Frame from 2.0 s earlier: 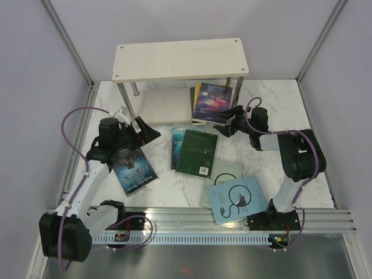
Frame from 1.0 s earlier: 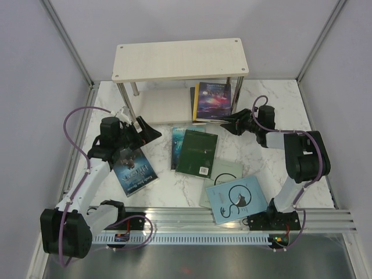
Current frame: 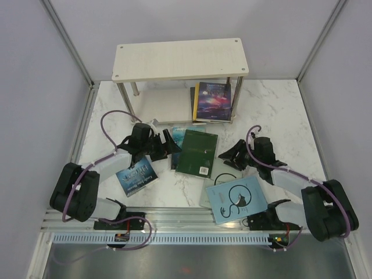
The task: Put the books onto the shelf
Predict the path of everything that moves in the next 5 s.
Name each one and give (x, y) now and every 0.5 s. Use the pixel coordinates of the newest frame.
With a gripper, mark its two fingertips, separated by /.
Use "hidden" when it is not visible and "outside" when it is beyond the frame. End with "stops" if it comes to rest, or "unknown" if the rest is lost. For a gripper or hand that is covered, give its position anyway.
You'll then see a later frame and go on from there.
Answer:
dark green and gold book: (197, 153) (198, 153) (198, 155) (204, 160) (205, 162) (209, 162) (213, 163) (202, 156) (194, 143) (199, 143) (201, 140)
robot's left gripper: (168, 156)/(181, 150) (174, 155)/(186, 150) (171, 156)/(185, 151) (176, 146)/(194, 149) (197, 170)/(215, 182) (205, 172)/(213, 178) (207, 170)/(208, 171) (199, 164)/(200, 165) (179, 147)/(180, 147) (186, 152)/(187, 151) (188, 146)/(189, 146)
robot's right gripper: (220, 156)/(224, 161) (209, 151)/(212, 155) (210, 152)/(211, 153) (213, 159)/(214, 160) (212, 163)/(214, 164) (215, 164)/(216, 165) (212, 152)/(223, 162) (229, 134)/(242, 144) (219, 158)/(226, 168) (214, 153)/(216, 162) (210, 155)/(210, 160)

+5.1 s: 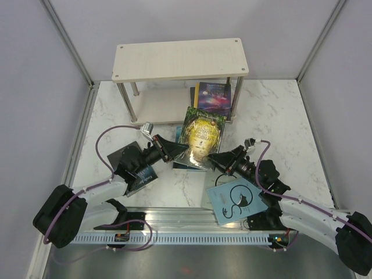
dark green and gold book: (201, 138) (199, 133) (200, 127) (207, 113) (210, 101) (211, 100) stops
robot's left gripper: (188, 146)/(188, 145) (187, 141)/(187, 141) (184, 140)/(187, 135) (172, 134)/(181, 129) (161, 131)/(173, 127) (163, 133)/(177, 130) (164, 134)/(178, 131) (166, 135)/(179, 132) (167, 137)/(180, 133) (167, 139)/(181, 136) (161, 149)/(176, 143)
robot's right gripper: (208, 156)/(208, 159) (205, 155)/(205, 156) (212, 138)/(212, 139) (218, 124)/(218, 126) (223, 105)/(223, 107) (222, 105)/(222, 106) (224, 102)/(223, 110) (224, 108)/(224, 117) (222, 112)/(223, 122) (226, 116)/(228, 125) (216, 129)/(222, 134)

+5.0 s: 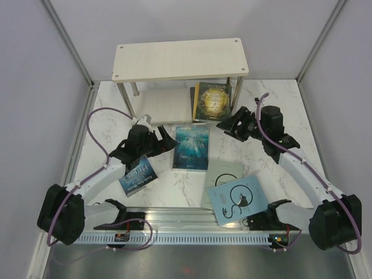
teal ocean cover book: (191, 148) (191, 148) (192, 148) (190, 148) (190, 152) (190, 155) (189, 157) (187, 158) stops
robot's left gripper: (161, 148)/(176, 143) (165, 152)/(178, 147) (176, 146)/(186, 142) (179, 150)/(184, 148) (184, 162)/(185, 161) (182, 165)/(184, 163) (180, 168)/(182, 167) stops
robot's right gripper: (219, 125)/(225, 131) (210, 149)/(217, 153) (203, 150)/(208, 152) (201, 149)/(205, 151) (203, 151)/(207, 153) (203, 136)/(203, 136) (184, 116)/(184, 116) (174, 110)/(174, 110) (185, 106)/(185, 106) (194, 109)/(194, 109) (193, 110)/(193, 110)

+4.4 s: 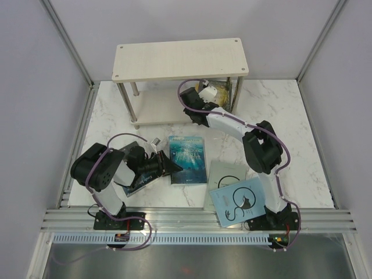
teal ocean cover book: (188, 160) (188, 161) (186, 160) (176, 156) (167, 139) (165, 131) (166, 130) (167, 131) (166, 133) (162, 137) (157, 125)
robot's left gripper: (181, 170)/(182, 169) (181, 170)/(182, 169) (179, 171)/(181, 170) (167, 166)/(169, 164) (162, 145)/(164, 143) (158, 140)/(158, 138) (159, 139)/(159, 137) (160, 140)/(159, 138) (143, 139)/(152, 130) (125, 151)/(140, 141) (124, 152)/(139, 143)
robot's right gripper: (193, 108)/(193, 108) (193, 110)/(193, 110) (185, 111)/(195, 115) (188, 132)/(198, 135) (191, 151)/(200, 153) (185, 151)/(191, 154) (181, 148)/(185, 151) (181, 149)/(182, 150) (181, 151)/(183, 153) (176, 149)/(178, 151) (173, 139)/(175, 141)

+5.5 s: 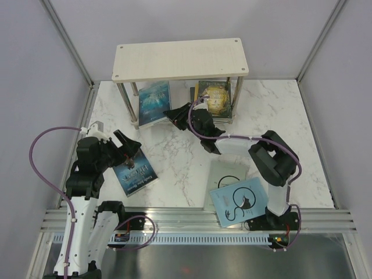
dark blue Wuthering Heights book: (133, 169) (133, 169) (133, 169) (133, 169) (133, 169) (138, 172) (144, 176) (151, 181) (153, 181) stops
robot's left gripper: (124, 152)/(139, 143) (125, 152)/(141, 144) (126, 152)/(141, 144) (124, 153)/(139, 144) (111, 169)/(122, 153) (110, 175)/(118, 159) (126, 157)/(132, 145) (148, 158)/(158, 151) (140, 165)/(153, 154) (142, 179)/(155, 167) (142, 179)/(155, 167)
robot's right gripper: (165, 112)/(167, 114) (161, 106)/(164, 109) (162, 115)/(169, 121) (165, 123)/(174, 129) (153, 161)/(163, 162) (150, 165)/(159, 165) (140, 200)/(147, 197) (131, 201)/(138, 194) (161, 154)/(169, 152) (163, 158)/(170, 157) (172, 194)/(179, 193)

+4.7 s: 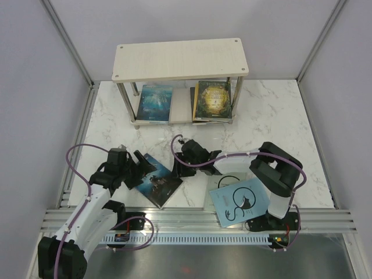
dark blue Wuthering Heights book: (156, 181) (155, 181) (154, 181) (155, 181) (162, 180) (177, 184) (187, 186) (186, 178) (178, 164) (174, 157) (169, 146)
robot's left gripper: (143, 180)/(155, 169) (138, 177)/(151, 165) (127, 179)/(142, 166) (136, 172)/(149, 160) (148, 164)/(159, 156) (168, 176)/(176, 172) (174, 181)/(178, 179) (184, 177)/(185, 176) (167, 150)/(168, 149) (168, 152)/(169, 151) (161, 139)/(162, 138)
robot's right gripper: (172, 176)/(178, 176) (175, 183)/(183, 183) (175, 163)/(183, 163) (172, 164)/(180, 165) (174, 165)/(181, 166) (188, 160)/(195, 162) (193, 160)/(199, 163) (198, 160)/(206, 163) (189, 153)/(201, 156) (184, 157)/(190, 162) (179, 165)/(182, 168)

